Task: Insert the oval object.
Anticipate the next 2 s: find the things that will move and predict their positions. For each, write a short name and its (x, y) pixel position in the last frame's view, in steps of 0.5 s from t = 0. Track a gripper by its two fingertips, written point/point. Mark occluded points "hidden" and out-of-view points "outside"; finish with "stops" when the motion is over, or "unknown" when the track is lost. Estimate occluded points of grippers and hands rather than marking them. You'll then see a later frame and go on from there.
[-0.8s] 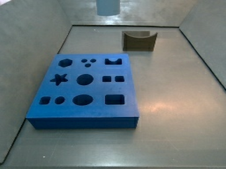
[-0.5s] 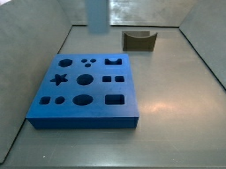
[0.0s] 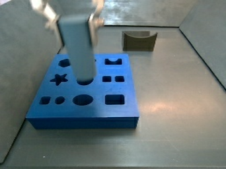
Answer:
gray-blue oval peg: (78, 47) (77, 71) (78, 82) (74, 82) (76, 102)
blue shape-sorting board: (87, 92) (87, 92) (87, 92) (84, 92) (83, 95)
robot gripper: (62, 48)/(94, 47) (61, 73)/(91, 73) (65, 82)/(91, 83) (61, 83)/(88, 86) (64, 101)/(89, 104)

